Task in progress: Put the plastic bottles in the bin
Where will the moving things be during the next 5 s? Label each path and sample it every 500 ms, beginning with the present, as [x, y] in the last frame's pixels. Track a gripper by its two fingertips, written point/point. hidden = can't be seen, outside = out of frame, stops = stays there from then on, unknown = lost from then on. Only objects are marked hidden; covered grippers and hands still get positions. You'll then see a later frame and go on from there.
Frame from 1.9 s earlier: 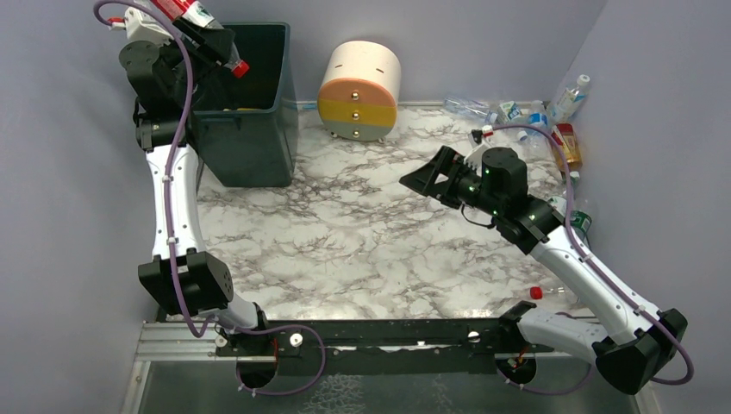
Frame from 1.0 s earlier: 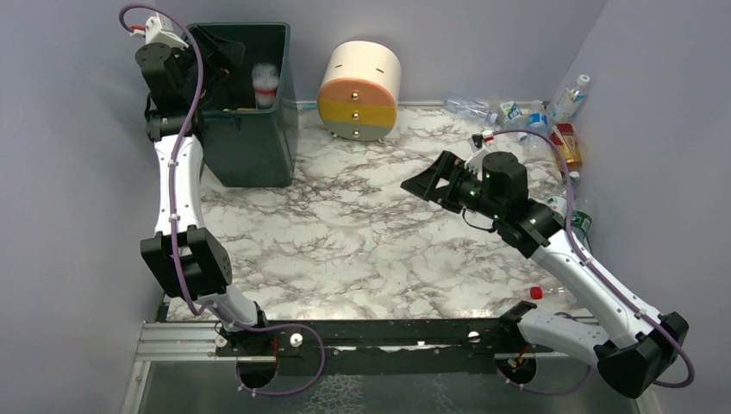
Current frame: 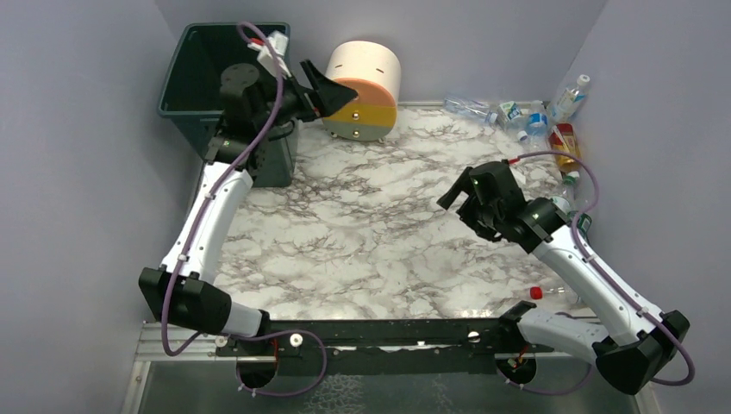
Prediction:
red-and-blue-label bottle with red cap: [573, 292] [573, 292] [573, 292] [573, 292] [573, 292] [573, 292] [573, 292] [573, 292] [573, 291] [571, 291] [543, 276]
left gripper: [358, 93]/[333, 106] [398, 170]/[377, 176] [473, 258]/[459, 261] [509, 283]/[509, 264] [530, 301]/[535, 275] [540, 303]/[544, 278] [545, 303]/[548, 278] [547, 303]/[549, 278] [545, 302]/[547, 279] [543, 299]/[544, 280] [518, 287]/[518, 268]
right gripper: [437, 202]/[448, 209] [460, 123]/[473, 148] [419, 114]/[448, 140] [399, 137]/[433, 158] [397, 155]/[432, 173] [398, 162]/[434, 181] [398, 167]/[433, 186] [396, 170]/[431, 189] stops

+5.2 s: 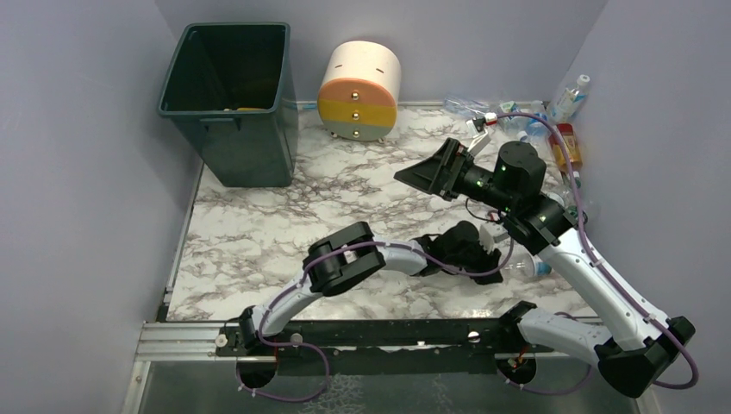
red-and-blue-label bottle with red cap: [527, 266] [492, 244] [457, 222] [423, 200] [398, 149] [353, 94] [295, 38] [246, 32] [243, 48] [265, 82] hidden
green-label bottle with green cap: [555, 204] hidden hidden hidden [549, 186] stops
left gripper: [503, 280]/[503, 261] [469, 265]/[466, 247] [436, 250]/[430, 233] [403, 234]/[394, 220] [384, 190]/[371, 178] [348, 138]/[332, 129] [299, 80]/[283, 75] [258, 73]/[239, 69] [253, 78]/[232, 74] [259, 73]/[235, 74] [312, 91]/[289, 100]
right gripper: [394, 176]/[429, 193] [402, 167]/[433, 186] [410, 158]/[436, 178] [418, 149]/[440, 170] [419, 159]/[438, 179] [418, 171]/[437, 189] [415, 183]/[435, 199] [410, 189]/[432, 204] [409, 189]/[431, 204] [408, 190]/[431, 205] [415, 195]/[432, 207]

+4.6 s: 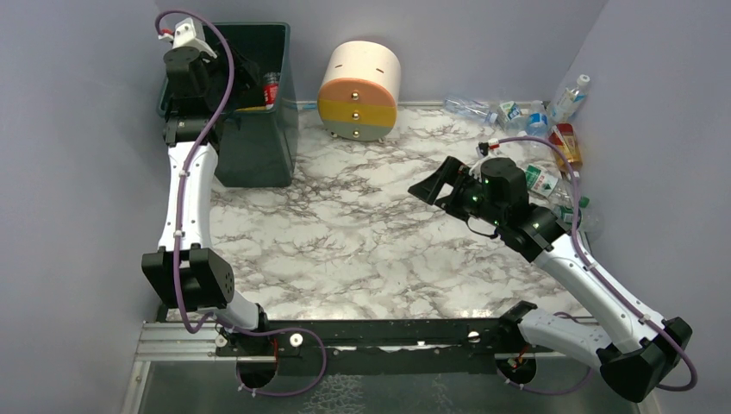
green-label bottle with white cap: [564, 216] [564, 216] [564, 216] [563, 216] [561, 215] [561, 214] [561, 214] [557, 212] [521, 199] [479, 189] [440, 177]
left gripper: [259, 71]/[235, 73] [326, 97]/[303, 108] [381, 143]/[359, 156] [398, 161]/[376, 172] [408, 168]/[386, 177] [409, 171]/[388, 180] [410, 174]/[389, 182] [409, 176]/[388, 184] [404, 181]/[384, 190] [401, 184]/[379, 194] [401, 184]/[379, 194]
right gripper: [408, 190]/[431, 205] [416, 196]/[433, 208] [441, 200]/[451, 208] [486, 198]/[500, 219] [532, 194]/[554, 233] [533, 194]/[554, 232] [530, 198]/[550, 234] [526, 203]/[545, 233] [489, 201]/[512, 225] [455, 201]/[482, 217] [422, 202]/[447, 214]

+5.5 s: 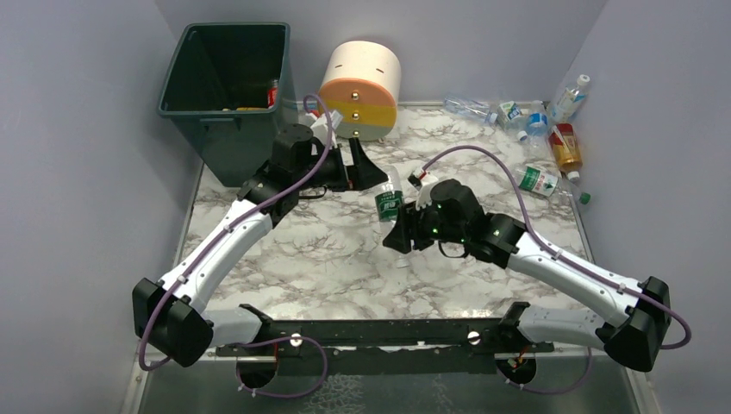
green-label bottle with white cap: [391, 213] [380, 210] [370, 207] [366, 208] [363, 209] [362, 209] [351, 181] [322, 114] [269, 65] [213, 42] [202, 47]
left gripper: [388, 178]/[368, 188] [385, 179]/[363, 189] [381, 181]/[359, 191] [378, 183]/[357, 192] [377, 185]/[356, 193] [376, 185]/[356, 193] [362, 157]/[341, 167] [329, 86]/[304, 102] [265, 32]/[243, 57] [198, 8]/[183, 41] [188, 16]/[175, 49]
right gripper: [383, 242]/[407, 252] [372, 241]/[395, 252] [361, 240]/[383, 253] [356, 241]/[379, 253] [354, 241]/[376, 254] [352, 243]/[375, 257] [359, 248]/[383, 263] [379, 256]/[407, 272] [386, 264]/[413, 279] [387, 271]/[414, 284] [387, 274]/[414, 287]

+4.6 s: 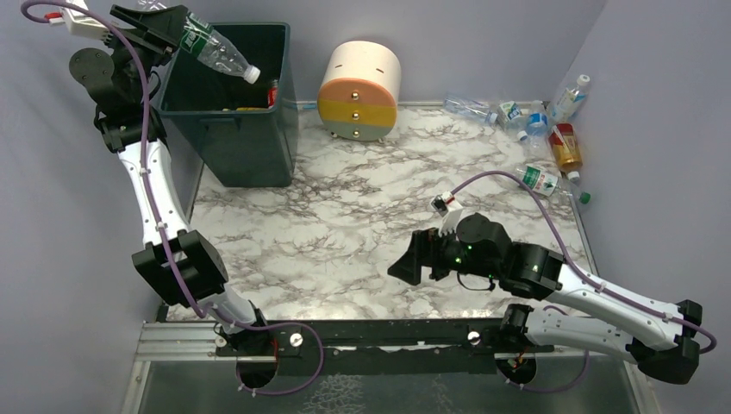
green-label bottle with white cap: [204, 42] [202, 48] [215, 60] [230, 76] [258, 99] hidden hidden [260, 103] stops
left gripper: [188, 9]/[175, 43] [188, 18]/[176, 50] [205, 33]/[192, 61] [221, 40]/[205, 71] [221, 32]/[203, 65] [267, 62]/[243, 90] [319, 107]/[291, 127] [365, 165]/[340, 175] [379, 183]/[353, 190] [384, 190]/[357, 196] [389, 197]/[361, 202]
right gripper: [387, 271]/[415, 285] [386, 275]/[414, 288] [385, 277]/[413, 289] [385, 277]/[413, 289] [385, 277]/[413, 289] [385, 269]/[410, 282] [392, 255]/[411, 266] [409, 231]/[420, 238] [441, 208]/[453, 224] [477, 185]/[493, 214] [514, 163]/[533, 204]

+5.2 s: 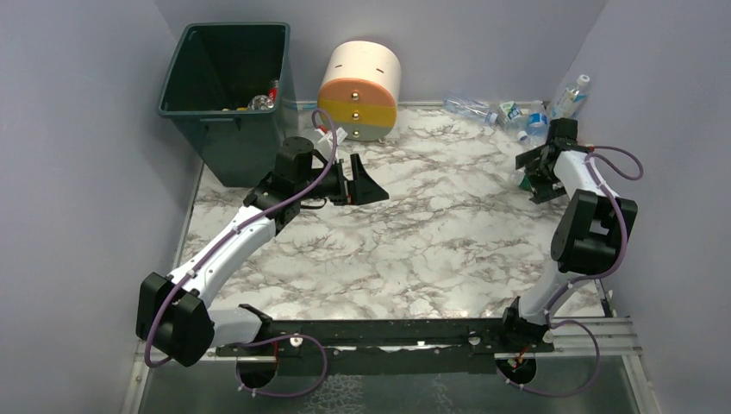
green-label bottle with green cap: [546, 183] [546, 183] [547, 182] [547, 181] [547, 181] [547, 181] [546, 182] [545, 184] [544, 186] [521, 178] [485, 162]
right gripper: [515, 160]/[533, 202] [517, 159]/[530, 200] [519, 153]/[537, 193] [524, 139]/[545, 162] [514, 162]/[533, 177] [517, 170]/[536, 181] [520, 175]/[538, 182] [520, 179]/[543, 186] [520, 182]/[548, 192] [503, 175]/[533, 190] [470, 164]/[497, 178]

